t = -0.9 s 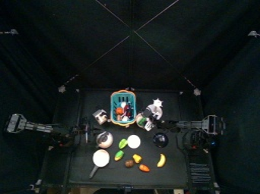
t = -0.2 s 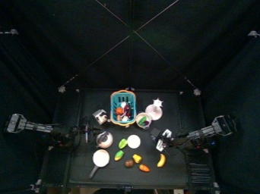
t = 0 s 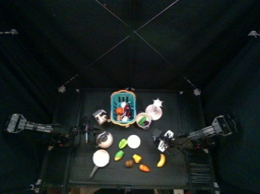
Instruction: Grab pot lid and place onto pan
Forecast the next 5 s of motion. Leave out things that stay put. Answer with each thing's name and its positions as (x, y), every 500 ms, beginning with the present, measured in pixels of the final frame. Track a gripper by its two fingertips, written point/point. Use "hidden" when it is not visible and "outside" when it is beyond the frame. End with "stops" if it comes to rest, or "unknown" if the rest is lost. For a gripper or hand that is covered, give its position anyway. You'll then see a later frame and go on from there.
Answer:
dark translucent pot lid: (160, 140) (160, 140) (160, 140) (158, 140) (152, 140) (145, 140) (138, 140) (129, 140) (118, 144) (108, 151) (102, 157)
robot's left gripper: (104, 128)/(104, 133) (104, 128)/(104, 133) (104, 128)/(104, 133) (104, 128)/(104, 133) (103, 127)/(103, 133) (103, 127)/(103, 133) (103, 128)/(103, 134) (107, 131)/(106, 137) (105, 131)/(104, 136) (100, 118)/(101, 122) (100, 118)/(101, 122)
robot's right gripper: (156, 144)/(160, 137) (158, 144)/(162, 137) (157, 143)/(161, 137) (157, 142)/(160, 137) (151, 142)/(153, 137) (143, 143)/(145, 138) (138, 143)/(140, 138) (130, 142)/(131, 136) (118, 148)/(119, 142) (108, 155)/(109, 148) (103, 160)/(104, 154)

